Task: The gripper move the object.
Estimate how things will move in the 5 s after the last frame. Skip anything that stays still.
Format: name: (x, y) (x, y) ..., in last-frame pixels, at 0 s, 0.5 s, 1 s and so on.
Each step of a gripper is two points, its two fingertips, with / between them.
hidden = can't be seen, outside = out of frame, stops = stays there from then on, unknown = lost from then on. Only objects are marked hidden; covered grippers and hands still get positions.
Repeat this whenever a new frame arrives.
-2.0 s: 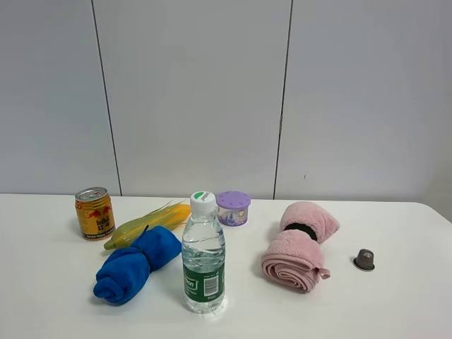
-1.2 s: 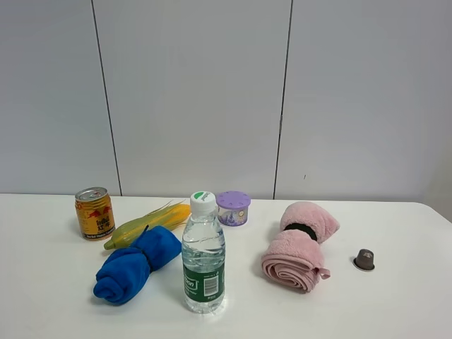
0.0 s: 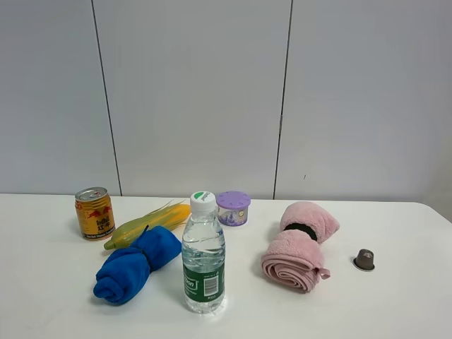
black robot gripper: outside outside outside outside (403, 206)/(446, 205) (365, 226)/(421, 223) (347, 239)/(399, 233) (343, 254)/(393, 247) (340, 263)/(388, 256) (341, 268)/(385, 262) (351, 268)/(377, 266)

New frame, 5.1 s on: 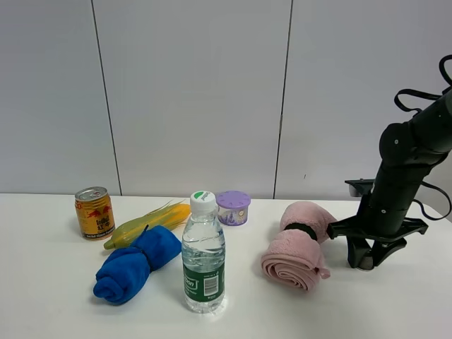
brown coffee capsule: (365, 261) (371, 229) (327, 171) (265, 160) (249, 197) (236, 227) (233, 240) (231, 244) stops
black robot gripper: (353, 268)/(376, 266) (361, 234)/(380, 233) (318, 176)/(336, 174) (256, 165)/(272, 162) (242, 203)/(256, 199) (230, 232)/(243, 228) (227, 245)/(240, 240) (219, 248)/(241, 241) (210, 245)/(244, 235) (212, 220)/(249, 209) (218, 170)/(259, 159)

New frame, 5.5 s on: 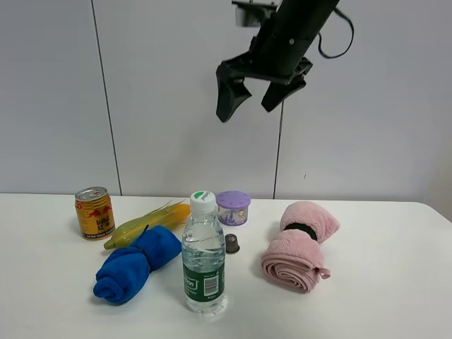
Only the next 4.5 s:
black robot gripper: (223, 122)/(268, 112) (255, 83)/(303, 70) (298, 34)/(350, 20) outside outside outside outside outside outside outside

